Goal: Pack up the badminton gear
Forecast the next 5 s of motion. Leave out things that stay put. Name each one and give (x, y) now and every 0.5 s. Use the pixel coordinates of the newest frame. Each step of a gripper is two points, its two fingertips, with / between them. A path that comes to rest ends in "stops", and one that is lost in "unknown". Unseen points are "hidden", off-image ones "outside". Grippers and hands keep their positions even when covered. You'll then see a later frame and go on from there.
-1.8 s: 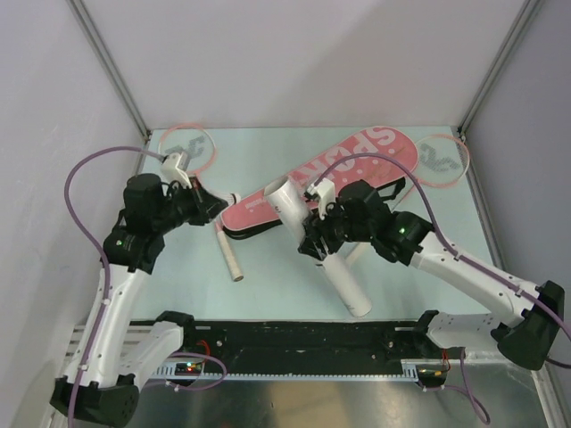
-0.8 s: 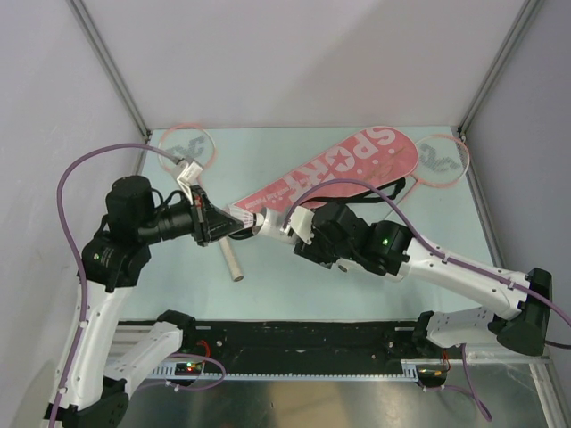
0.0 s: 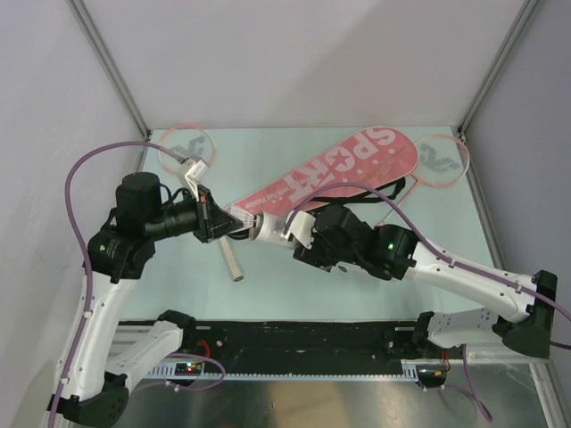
white shuttlecock tube: (328, 246) (327, 246) (325, 245) (320, 244) (318, 244) (319, 244) (327, 230) (368, 204) (400, 199) (407, 202) (410, 206)
robot's left gripper: (243, 223)/(243, 223) (245, 225)/(245, 225) (251, 230)/(251, 230) (257, 232)/(257, 232) (258, 230)/(260, 232) (239, 220)/(254, 232) (222, 208)/(243, 220) (252, 209)/(270, 209) (305, 218)/(320, 219) (319, 226)/(332, 228) (322, 229)/(333, 230)
robot's right gripper: (310, 254)/(317, 234) (307, 254)/(314, 234) (300, 252)/(307, 231) (295, 251)/(302, 230) (292, 251)/(299, 231) (296, 255)/(303, 234) (307, 238)/(317, 221) (351, 200)/(370, 191) (380, 196)/(400, 188) (385, 202)/(406, 193) (386, 204)/(407, 195)

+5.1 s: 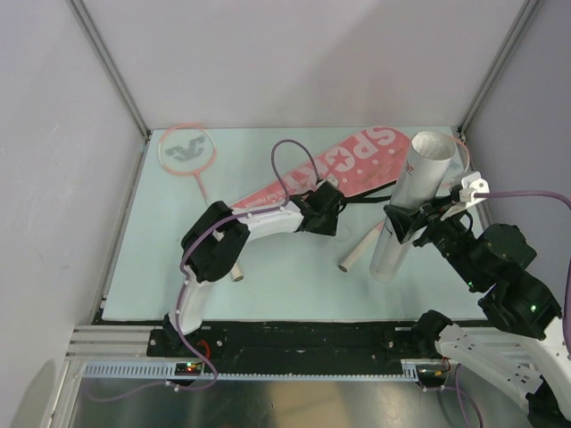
white shuttlecock tube: (410, 206) (411, 208) (408, 210) (405, 211) (403, 212) (400, 212) (379, 218) (355, 225) (345, 233) (341, 240) (340, 243)
clear round tube lid: (340, 232) (334, 234) (301, 248) (298, 249) (297, 249) (298, 249) (287, 240) (268, 207) (268, 210) (274, 224) (279, 225)
robot's left gripper: (322, 229)/(333, 231) (320, 233)/(325, 234) (292, 241)/(292, 241) (287, 241)/(288, 241) (282, 245)/(286, 246) (288, 245)/(289, 245) (277, 236)/(277, 236) (250, 198)/(250, 198) (264, 207)/(264, 207) (269, 217)/(269, 217) (270, 218)/(270, 218)
robot's right gripper: (386, 204)/(406, 196) (388, 206)/(408, 198) (385, 208)/(405, 200) (383, 209)/(403, 201) (381, 210)/(400, 202) (379, 210)/(399, 202) (354, 217)/(372, 207) (334, 230)/(349, 214) (328, 243)/(337, 222) (321, 245)/(329, 223) (319, 247)/(327, 224)

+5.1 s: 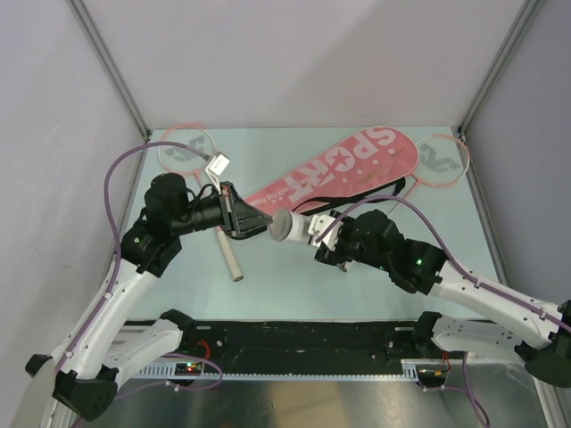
white shuttlecock tube: (340, 243) (340, 243) (338, 244) (336, 245) (335, 250) (335, 252) (337, 253) (334, 257) (320, 245) (309, 240) (299, 241)
clear round tube lid: (280, 225) (279, 223) (275, 224) (272, 225) (270, 228) (269, 231) (271, 225) (271, 226) (270, 199) (269, 182) (268, 171)
robot's left gripper: (272, 218)/(272, 218) (272, 216)/(272, 216) (271, 219)/(271, 219) (269, 221)/(270, 222) (262, 220)/(271, 223) (261, 221)/(271, 224) (261, 223)/(270, 225) (253, 219)/(272, 223) (246, 194)/(271, 203) (263, 195)/(286, 204) (273, 195)/(291, 200)
robot's right gripper: (319, 247)/(327, 225) (320, 246)/(328, 224) (322, 250)/(330, 228) (322, 252)/(329, 230) (320, 256)/(327, 234) (318, 260)/(325, 239) (317, 259)/(325, 238) (314, 263)/(322, 244) (300, 249)/(309, 230) (289, 244)/(300, 228) (279, 239)/(293, 226)

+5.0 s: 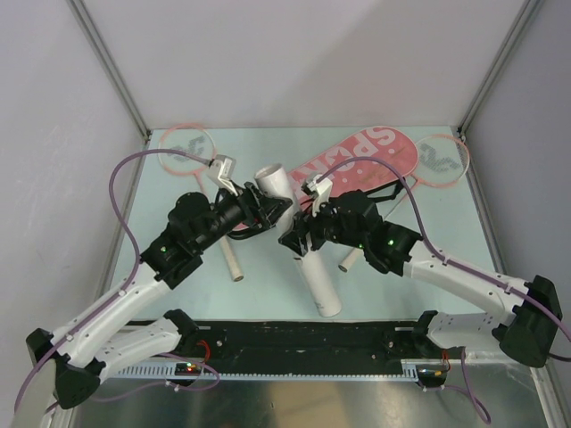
white shuttlecock tube: (299, 241) (291, 240) (277, 238) (218, 230) (180, 230) (174, 232) (177, 234) stops
robot's left gripper: (273, 195)/(291, 200) (278, 192)/(293, 196) (266, 194)/(283, 196) (195, 177)/(217, 174) (149, 196)/(171, 190) (154, 196)/(173, 190) (152, 203)/(176, 195) (176, 189)/(198, 182) (200, 205)/(214, 200) (204, 206)/(216, 202) (205, 205)/(213, 201)
robot's right gripper: (279, 239)/(293, 226) (274, 234)/(288, 221) (273, 231)/(293, 216) (293, 229)/(313, 216) (306, 241)/(327, 229) (324, 236)/(346, 224) (328, 233)/(350, 222) (328, 235)/(348, 224) (330, 240)/(349, 229) stops

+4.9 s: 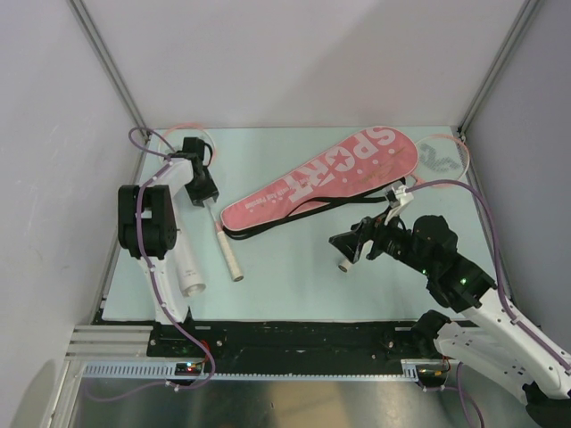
pink badminton racket: (204, 196) (204, 196) (206, 195) (211, 190) (233, 190) (261, 205) (272, 211) (275, 216) (276, 217) (281, 212) (301, 209)
robot's left gripper: (205, 205)/(214, 201) (207, 204)/(215, 201) (215, 211)/(216, 211) (212, 199)/(212, 199) (238, 194)/(238, 194) (262, 215)/(262, 215) (269, 218)/(269, 218) (271, 223)/(271, 223) (274, 224)/(274, 224) (272, 225)/(279, 223) (261, 217)/(278, 218)
robot's right gripper: (331, 238)/(351, 226) (334, 237)/(355, 224) (342, 242)/(362, 227) (339, 242)/(359, 232) (322, 241)/(343, 241) (307, 220)/(327, 224) (295, 203)/(310, 210) (281, 186)/(293, 195) (282, 187)/(290, 195) (285, 187)/(285, 187) (304, 180)/(304, 180)

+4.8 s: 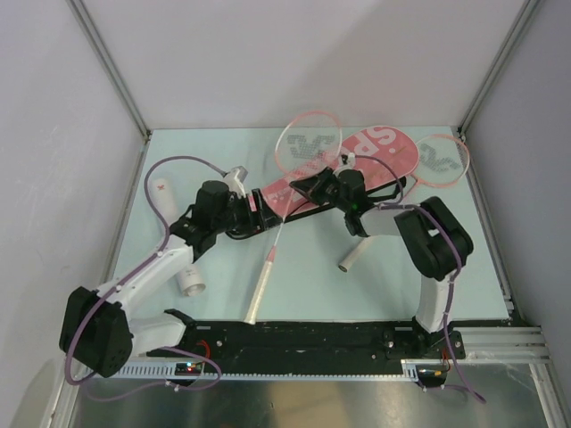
pink badminton racket: (287, 208) (330, 210) (371, 215) (373, 225) (374, 225) (374, 229) (374, 232) (375, 231) (375, 229) (367, 240) (355, 255)
pink racket bag: (327, 179) (327, 179) (327, 179) (327, 179) (327, 179) (327, 179) (327, 179) (327, 179) (327, 179) (324, 183) (320, 189)
robot's left gripper: (265, 221)/(281, 219) (258, 203)/(273, 209) (278, 197)/(290, 208) (293, 206)/(302, 217) (296, 211)/(296, 211) (299, 199)/(299, 199) (302, 240)/(305, 242) (286, 206)/(297, 214) (281, 210)/(290, 221) (287, 214)/(287, 214) (283, 214)/(283, 214)
robot's right gripper: (293, 184)/(293, 184) (334, 185)/(334, 185) (376, 194)/(376, 194) (378, 202)/(378, 202) (378, 202)/(378, 202) (379, 208)/(379, 208) (379, 209)/(379, 209) (381, 209)/(381, 209) (382, 208)/(382, 208) (382, 208)/(382, 208) (363, 226)/(363, 226)

